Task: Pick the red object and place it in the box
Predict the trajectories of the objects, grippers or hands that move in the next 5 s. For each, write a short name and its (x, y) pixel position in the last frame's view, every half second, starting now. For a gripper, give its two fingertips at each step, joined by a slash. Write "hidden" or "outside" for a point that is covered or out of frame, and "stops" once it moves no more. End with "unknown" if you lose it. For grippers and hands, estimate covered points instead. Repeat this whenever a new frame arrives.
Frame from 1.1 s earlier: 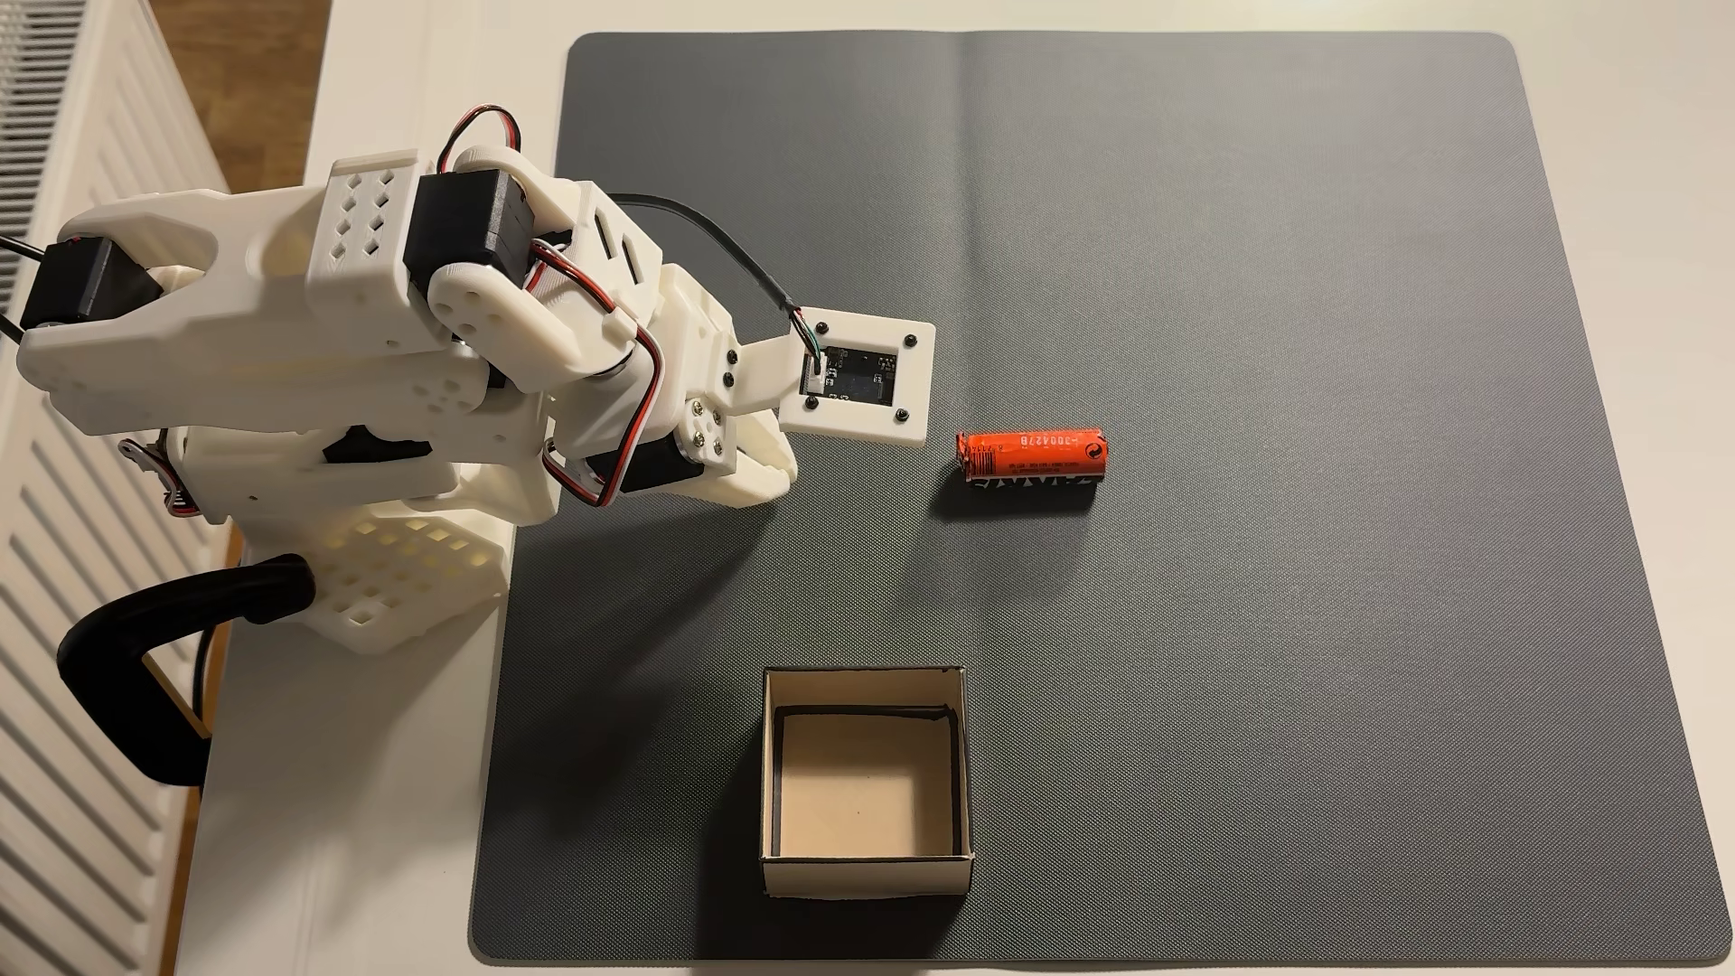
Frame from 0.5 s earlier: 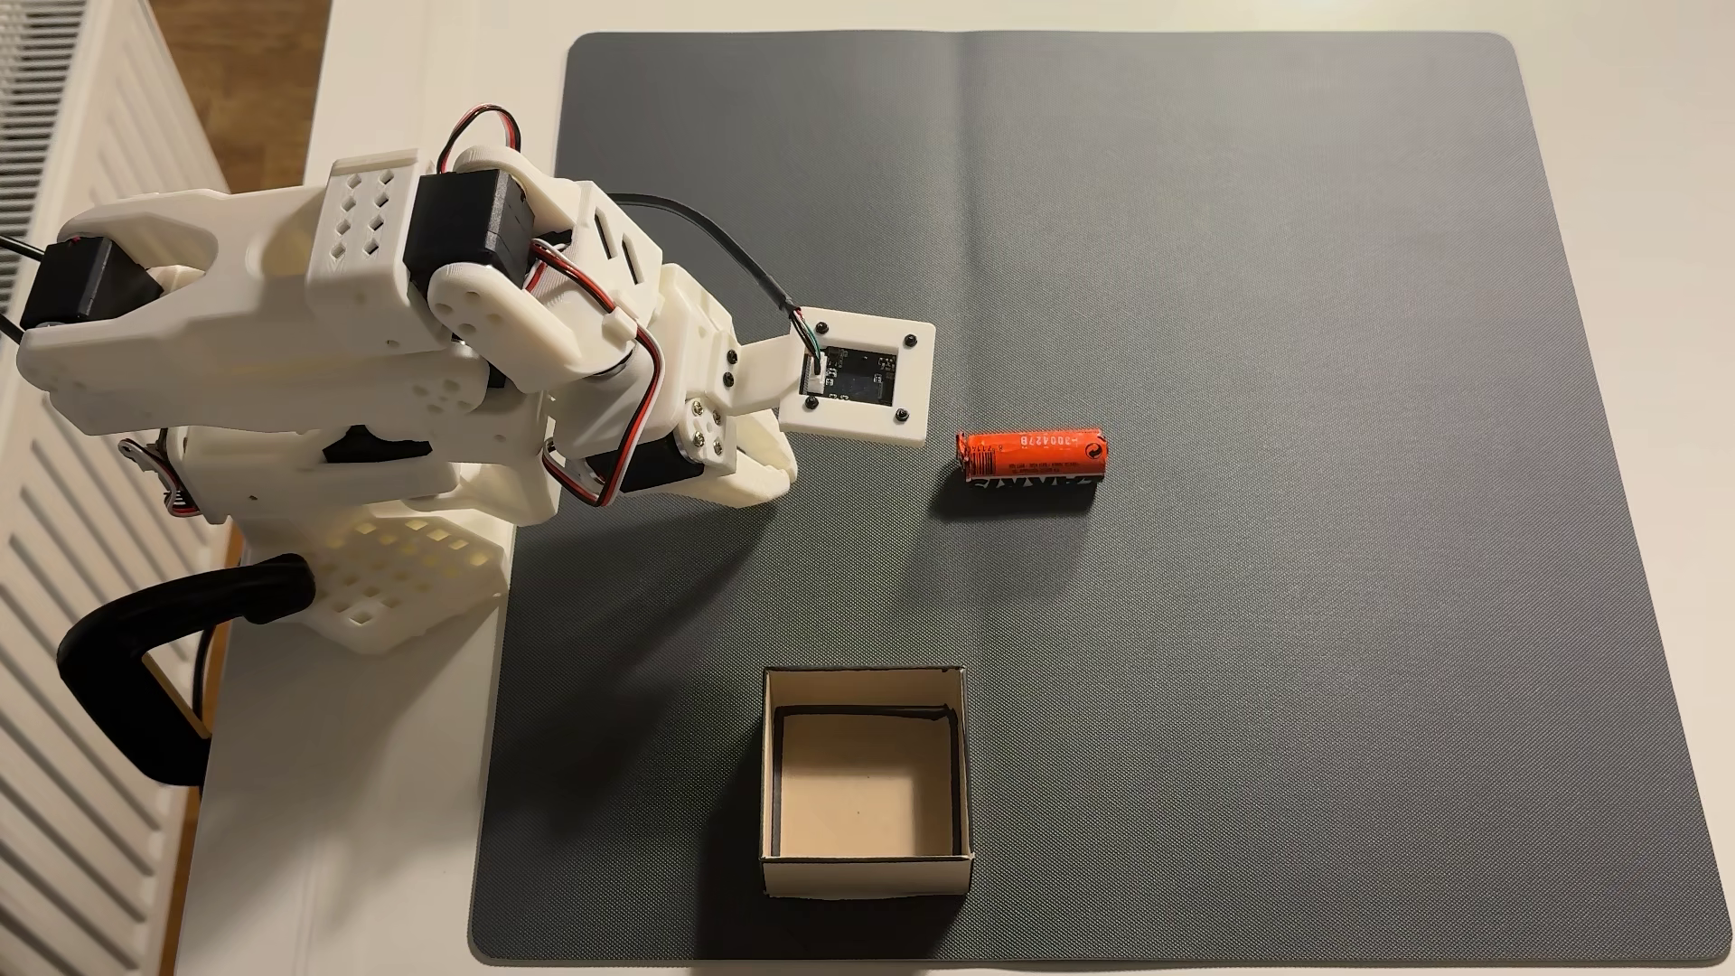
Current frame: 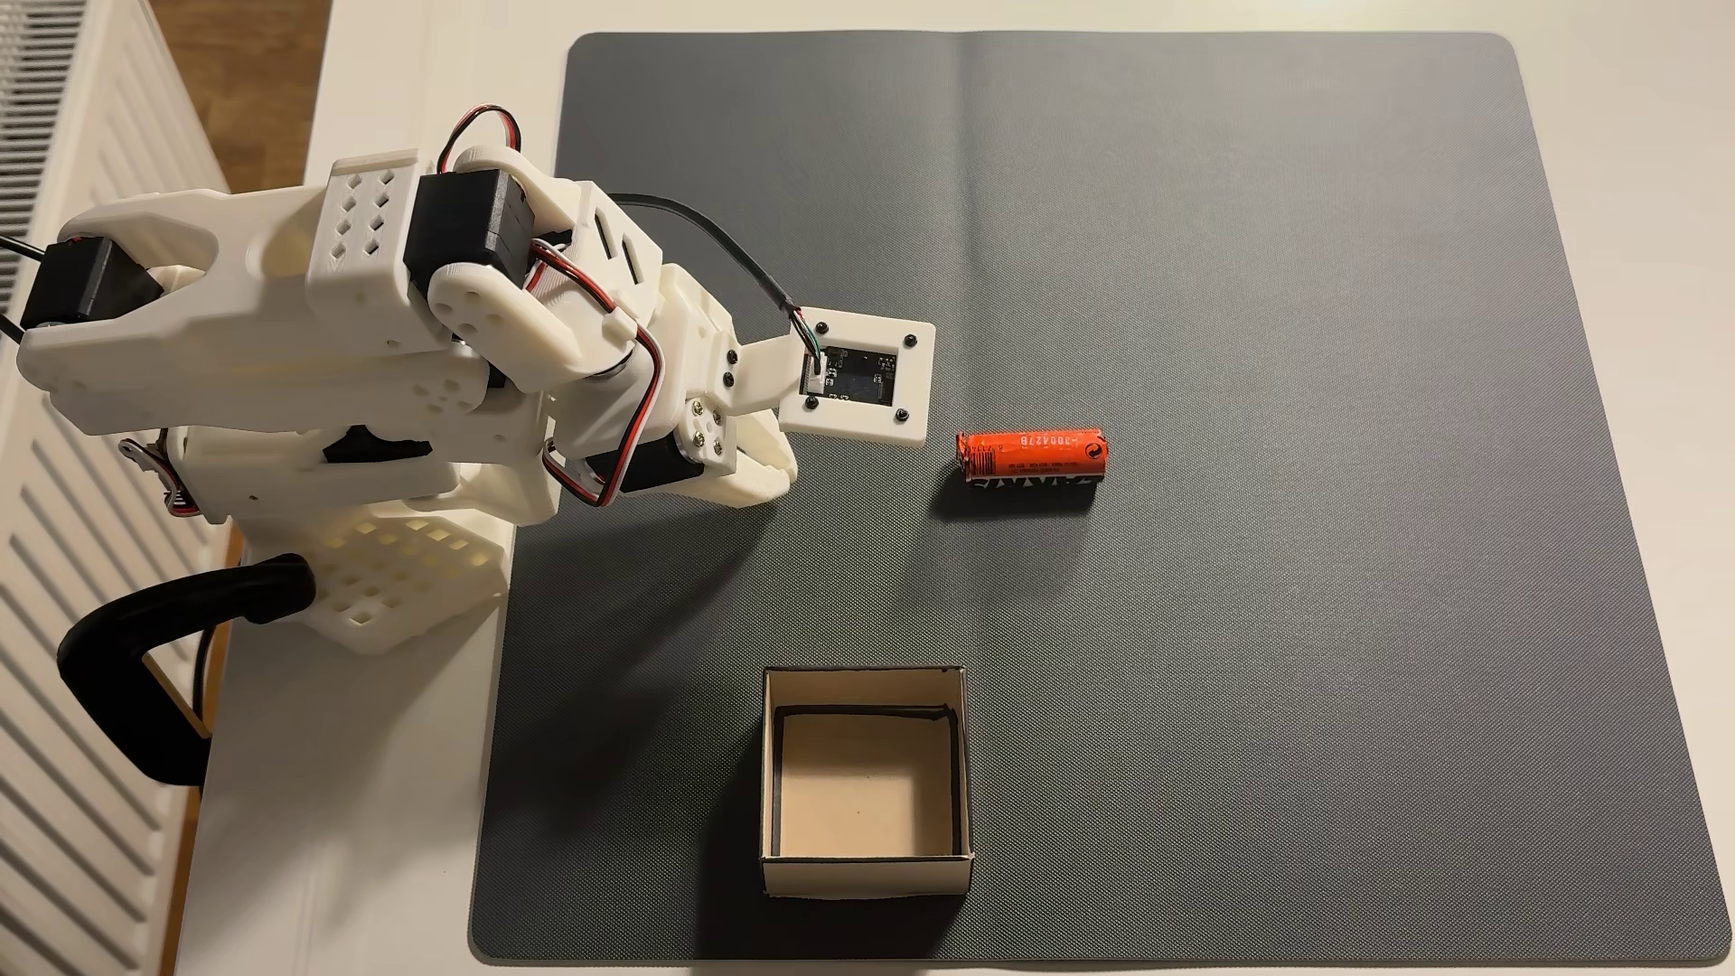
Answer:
red cylindrical object: (1033, 458) (1033, 458) (1033, 458) (1033, 458) (1033, 458) (1033, 458) (1033, 458) (1031, 457) (1028, 456) (1025, 455) (1034, 387)
gripper: (820, 509)/(820, 509) (820, 509)/(820, 509) (822, 509)/(822, 509) (934, 444)/(934, 444) (949, 401)/(949, 401) (1027, 467)/(1000, 470) (1064, 455)/(991, 466) (1084, 462)/(1007, 471) (1087, 488)/(1050, 491) (1091, 476)/(1063, 479) (1105, 387)/(1077, 391)

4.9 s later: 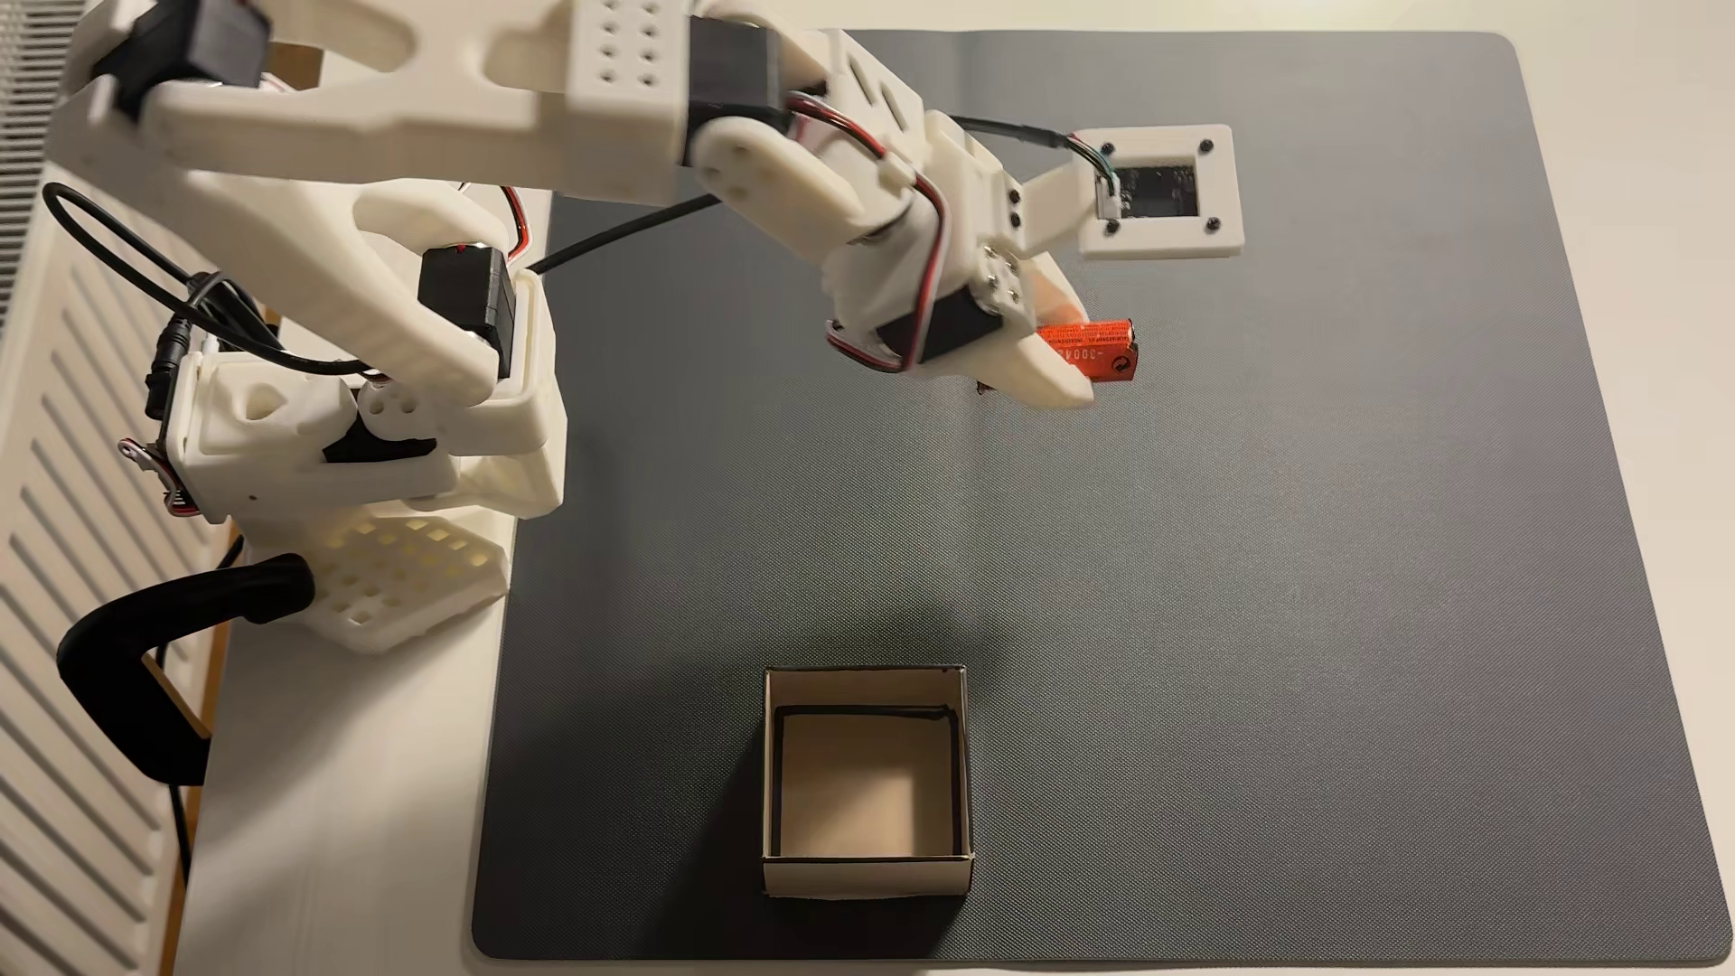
red cylindrical object: (1057, 355) (941, 515) (849, 651) (845, 687) (851, 735) stops
gripper: (1118, 384)/(1089, 390) (999, 544)/(972, 545) (905, 694)/(881, 686) (905, 719)/(882, 712) (906, 720)/(874, 709) (972, 539)/(941, 534) (940, 366)/(912, 373) (899, 433)/(868, 436) (867, 481)/(834, 481) (828, 489)/(794, 489) (828, 489)/(793, 489)

